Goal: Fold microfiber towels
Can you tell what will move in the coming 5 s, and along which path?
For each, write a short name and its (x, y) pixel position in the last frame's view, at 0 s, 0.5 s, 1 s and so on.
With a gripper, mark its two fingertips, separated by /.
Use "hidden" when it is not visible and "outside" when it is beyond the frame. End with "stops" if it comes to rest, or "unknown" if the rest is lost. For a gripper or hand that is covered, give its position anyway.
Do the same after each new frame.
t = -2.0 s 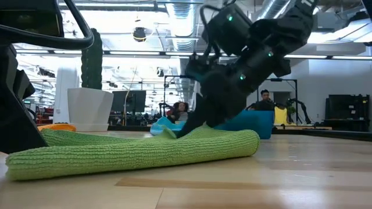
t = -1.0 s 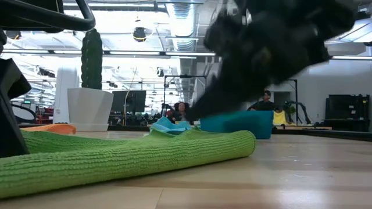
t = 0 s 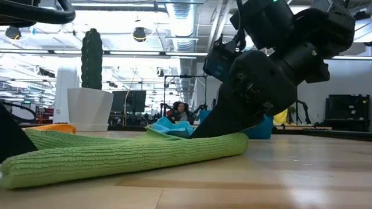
green microfiber towel: (121, 153) (115, 154) (110, 154) stops
robot's left gripper: (28, 171)/(28, 171) outside outside (15, 121)/(15, 121) outside (27, 49)/(29, 48) (32, 79)/(52, 68) (14, 89)/(32, 76) (9, 133)/(32, 120) (19, 147)/(42, 136) (24, 148)/(41, 139)
robot's right gripper: (190, 148)/(190, 149) (182, 121)/(183, 125) (176, 121)/(176, 124) (175, 148)/(176, 150) (176, 144)/(178, 146) (168, 87)/(172, 94) (165, 89)/(173, 97) (163, 88)/(172, 95) (156, 115)/(166, 120) (151, 128)/(161, 133) (151, 144)/(161, 146)

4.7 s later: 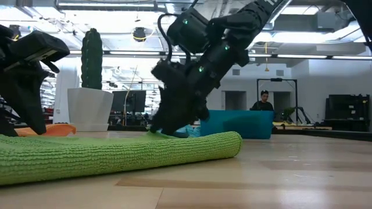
green microfiber towel: (108, 153) (112, 152) (118, 150) (122, 141) (120, 132) (114, 127) (110, 127) (102, 127) (93, 125) (88, 121) (87, 113)
robot's left gripper: (20, 148)/(42, 136) (32, 145)/(41, 141) (50, 138)/(50, 138) (62, 110)/(62, 110) (68, 76)/(68, 76) (63, 70)/(63, 70) (42, 70)/(42, 70) (15, 80)/(15, 80) (19, 58)/(19, 58) (25, 47)/(25, 47) (25, 18)/(25, 18)
robot's right gripper: (152, 132)/(162, 136) (154, 146)/(161, 147) (165, 135)/(165, 136) (170, 114)/(170, 114) (185, 99)/(186, 99) (196, 100)/(196, 101) (205, 97)/(205, 99) (220, 101)/(217, 106) (161, 63)/(165, 79) (158, 84)/(161, 92) (190, 114)/(189, 120)

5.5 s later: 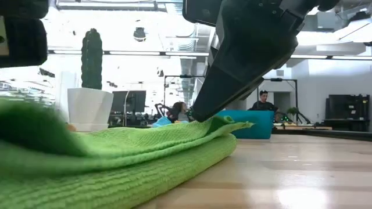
green microfiber towel: (102, 154) (102, 154) (102, 154) (106, 157) (110, 161) (110, 163) (112, 159) (137, 139) (207, 122) (234, 106) (238, 111)
robot's left gripper: outside (114, 24)/outside (116, 120)/(116, 120) outside outside outside (64, 198)/(64, 198) (95, 44)/(95, 44) (96, 27)/(96, 27) (112, 22)/(112, 22) (119, 34)/(119, 34)
robot's right gripper: (199, 117)/(197, 123) (147, 68)/(151, 80) (182, 145)/(183, 145) (190, 129)/(190, 130) (196, 99)/(201, 111) (189, 152)/(200, 154) (209, 175)/(211, 174) (208, 142)/(209, 142) (225, 94)/(225, 94) (237, 80)/(237, 80) (237, 102)/(237, 102)

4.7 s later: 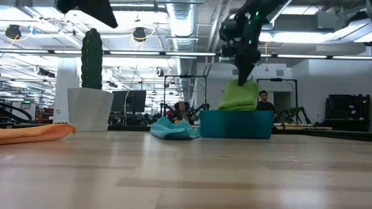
green microfiber towel: (238, 103) (237, 116) stops
light blue microfiber towel: (174, 129) (174, 129) (174, 129) (174, 129) (174, 129) (174, 129) (174, 130) (172, 130) (154, 133) (101, 141) (85, 142)
robot's left gripper: (117, 27)/(117, 27) (119, 36)/(119, 36) (121, 36)/(125, 35) (146, 40)/(149, 37) (186, 108)/(188, 108) (188, 111)/(190, 113) (182, 134)/(185, 139) (165, 146)/(165, 146) (113, 160)/(113, 160) outside outside
robot's right gripper: (241, 86)/(241, 86) (233, 107)/(233, 107) (224, 96)/(224, 96) (215, 60)/(215, 66) (240, 20)/(239, 26) (255, 8)/(255, 13) (260, 7)/(259, 13) (256, 22)/(255, 29) (230, 48)/(227, 54) (223, 93)/(214, 97) (180, 109)/(160, 106)

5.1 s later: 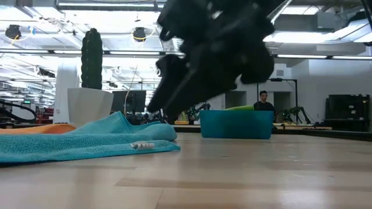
light blue microfiber towel: (84, 142) (87, 142) (109, 110) (152, 61) (184, 61) (176, 61) (179, 85) (185, 116) (187, 138) (191, 137) (191, 140)
robot's left gripper: outside outside outside outside outside outside outside outside (73, 81)/(73, 81) (97, 90)/(97, 90) (95, 93)/(95, 93)
robot's right gripper: (168, 119)/(150, 115) (172, 167)/(161, 157) (191, 113)/(190, 113) outside outside outside outside (342, 47)/(340, 52) (289, 79)/(288, 82) (295, 96)/(295, 97) (283, 98)/(283, 99)

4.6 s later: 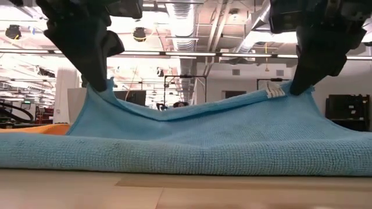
light blue microfiber towel: (192, 136) (191, 141) (190, 146) (189, 150) (189, 150) (189, 150) (189, 150) (189, 150) (188, 149) (183, 148) (176, 148)
robot's left gripper: (101, 90)/(101, 90) (98, 93)/(98, 93) (106, 94)/(105, 94) (124, 85)/(122, 83) (131, 76)/(128, 77) (123, 82)/(114, 76) (126, 120)/(116, 121) (126, 129)/(117, 129) (119, 129)/(118, 129) (112, 115)/(111, 115) (102, 123)/(102, 123)
robot's right gripper: (293, 97)/(293, 98) (282, 98)/(282, 99) (282, 98)/(282, 100) (272, 91)/(275, 97) (293, 111)/(284, 111) (310, 112)/(297, 113) (312, 112)/(300, 114) (313, 112)/(301, 114) (313, 113)/(301, 115) (305, 110)/(295, 113) (296, 110)/(287, 113)

